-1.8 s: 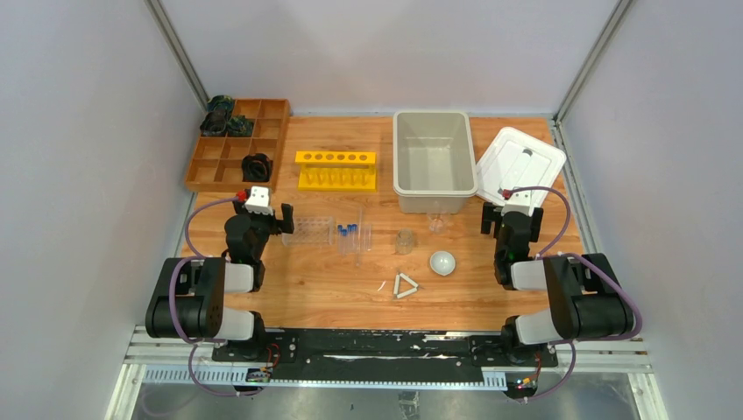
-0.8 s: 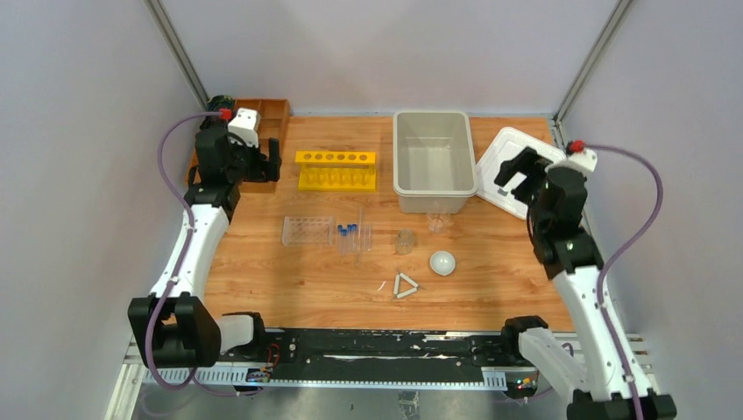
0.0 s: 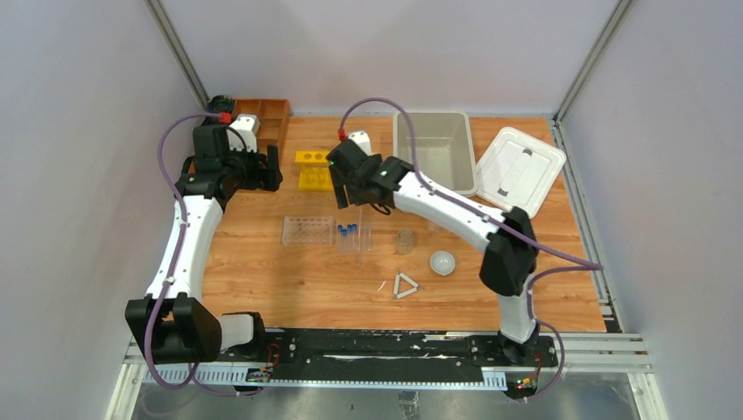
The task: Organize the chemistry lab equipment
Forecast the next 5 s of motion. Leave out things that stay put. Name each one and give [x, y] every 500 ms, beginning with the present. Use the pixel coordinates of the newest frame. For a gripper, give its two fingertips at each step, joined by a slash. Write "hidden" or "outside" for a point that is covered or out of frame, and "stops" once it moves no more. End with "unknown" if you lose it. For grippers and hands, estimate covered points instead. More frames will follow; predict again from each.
clear glass test tube: [360, 224] [360, 224] [360, 224] [360, 224] [360, 226] [354, 215] [329, 201] [315, 190] [307, 182] [305, 182] [319, 170]
robot's left gripper: [248, 173]/[281, 176] [248, 179]/[281, 183] [249, 179]/[281, 183] [251, 171]/[283, 177] [258, 173]/[288, 180] [264, 181]/[292, 193] [297, 193]/[316, 208] [309, 199]/[322, 210] [315, 204]/[318, 207] [315, 204]/[318, 207] [310, 195]/[323, 208]
robot's right gripper: [347, 198]/[373, 191] [349, 212]/[366, 207] [355, 211]/[370, 208] [355, 212]/[367, 211] [357, 211]/[362, 210] [353, 202]/[358, 201] [326, 155]/[331, 155] [312, 145]/[317, 146] [305, 146]/[319, 147] [300, 166]/[312, 165] [309, 152]/[315, 152]

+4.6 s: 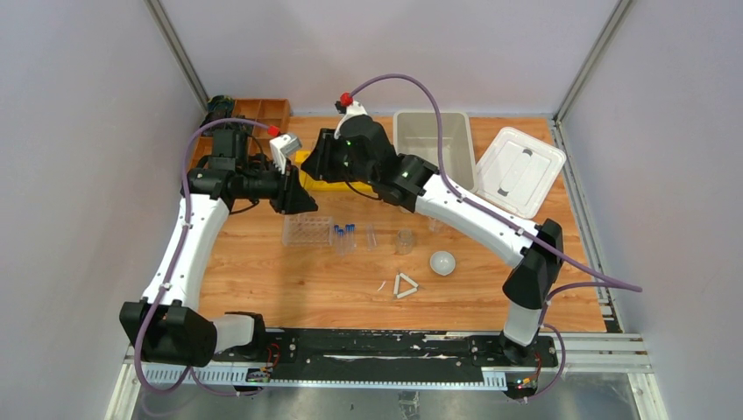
clear glass test tube: [305, 182] [324, 166] [333, 152] [338, 148] [341, 150] [343, 154] [344, 158] [344, 163] stops
robot's left gripper: [315, 203]/[318, 206] [305, 190]/[321, 203] [265, 175]/[290, 179] [261, 180]/[288, 184] [262, 184]/[288, 189] [264, 184]/[289, 188] [263, 183]/[289, 188] [263, 183]/[289, 188] [263, 182]/[289, 187] [259, 183]/[285, 188] [255, 184]/[282, 190]
robot's right gripper: [304, 165]/[312, 165] [317, 145]/[323, 145] [327, 122]/[332, 120] [328, 125]/[333, 122] [328, 127]/[333, 124] [333, 132]/[338, 130] [332, 138]/[337, 135] [334, 147]/[339, 144] [334, 158]/[352, 148] [344, 165]/[358, 160] [367, 217]/[376, 215]

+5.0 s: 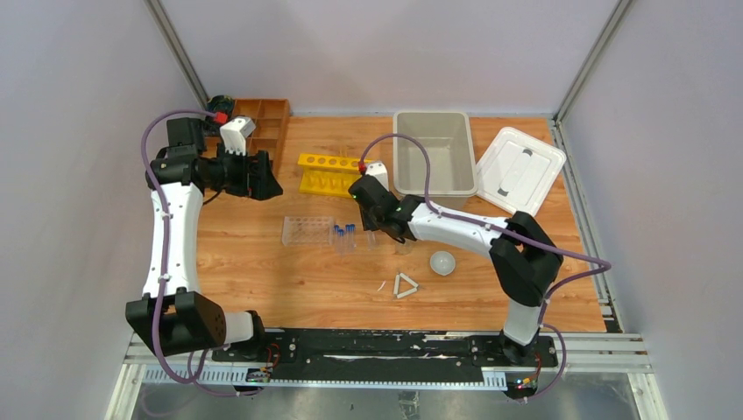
clear glass test tube: [374, 236] [374, 236] [374, 236] [373, 233] [361, 217] [320, 191] [308, 188] [296, 186] [288, 183] [293, 185] [294, 187]
robot's left gripper: [255, 184]/[282, 190] [255, 184]/[282, 190] [256, 184]/[283, 190] [256, 183]/[283, 190] [262, 182]/[287, 188] [283, 189]/[297, 197] [290, 193]/[297, 198] [293, 194]/[296, 196] [293, 195]/[295, 196] [298, 198]/[300, 201] [297, 198]/[299, 201]
robot's right gripper: [367, 219]/[376, 217] [372, 228]/[377, 227] [373, 229]/[378, 228] [372, 228]/[375, 228] [358, 201]/[361, 200] [309, 178]/[312, 178] [288, 181]/[291, 181] [285, 178]/[288, 178] [279, 168]/[292, 166] [289, 183]/[302, 180] [289, 185]/[296, 183]

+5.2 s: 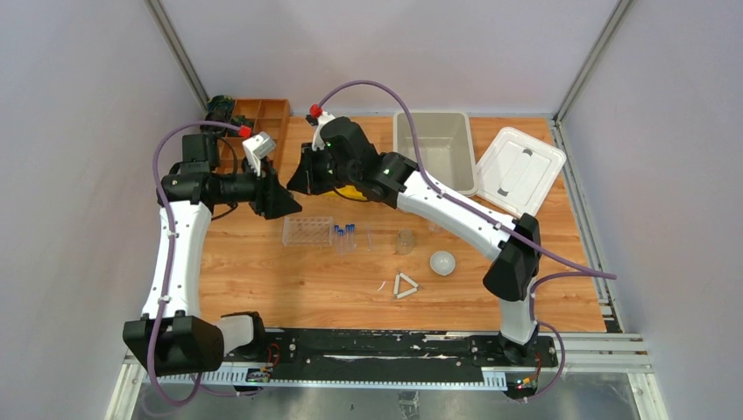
clear glass test tube: [294, 188] [307, 177] [315, 171] [315, 172] [315, 173] stops
robot's left gripper: [293, 196]/[303, 207] [271, 192]/[294, 197] [257, 199]/[282, 200] [256, 204]/[281, 206] [256, 204]/[281, 206] [255, 204]/[280, 207] [255, 204]/[280, 207] [254, 204]/[279, 207] [253, 204]/[279, 207] [249, 197]/[276, 202] [249, 197]/[276, 201]
robot's right gripper: [292, 185]/[293, 185] [313, 153]/[314, 152] [310, 155]/[311, 155] [311, 154]/[312, 153] [314, 161]/[315, 161] [314, 166]/[315, 165] [313, 173]/[314, 172] [315, 177]/[315, 176] [312, 180]/[317, 176] [315, 169]/[325, 163] [358, 222]/[367, 218]

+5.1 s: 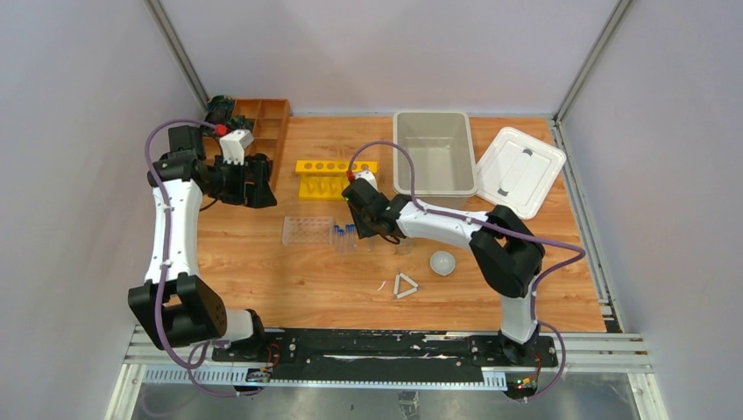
clear glass test tube: [369, 238] [369, 238] [368, 237] [343, 209] [320, 197] [298, 186] [288, 181] [290, 183] [294, 185] [306, 183] [347, 170]
robot's left gripper: [249, 196]/[276, 201] [249, 194]/[277, 199] [250, 193]/[277, 198] [261, 189]/[284, 196] [282, 191]/[295, 199] [289, 192]/[296, 197] [292, 195]/[294, 196] [294, 198]/[297, 200] [296, 200]/[298, 202] [286, 194]/[303, 209] [274, 197]/[297, 205]
robot's right gripper: [361, 229]/[371, 226] [366, 236]/[373, 234] [367, 232]/[368, 232] [340, 200]/[342, 200] [293, 183]/[294, 182] [285, 176]/[286, 176] [281, 177]/[288, 177] [285, 166]/[298, 166] [288, 179]/[293, 179] [301, 167]/[305, 167] [356, 159]/[360, 158]

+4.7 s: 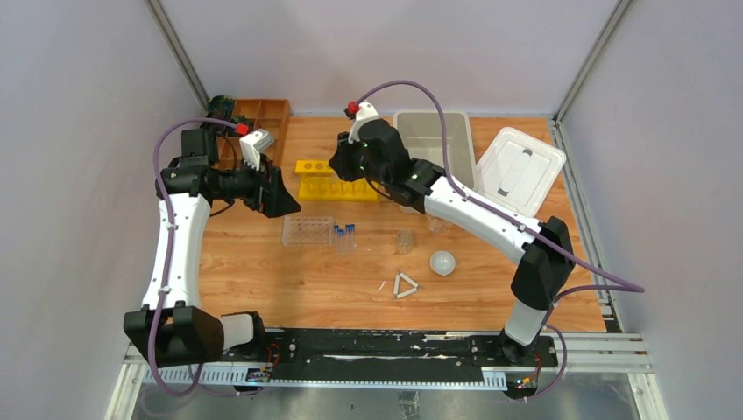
clear glass test tube: [336, 174] [356, 167] [353, 169] [352, 172] stops
robot's left gripper: [280, 194]/[301, 206] [271, 197]/[294, 205] [269, 198]/[293, 206] [268, 198]/[293, 206] [268, 198]/[292, 206] stops
robot's right gripper: [332, 161]/[335, 160] [352, 159]/[355, 158] [349, 164]/[352, 162] [346, 167]/[349, 165] [346, 167]/[349, 165] [346, 170]/[349, 168] [345, 176]/[348, 175] [349, 166]/[352, 164] [348, 164]/[351, 163] [347, 170]/[350, 168] [347, 172]/[350, 170]

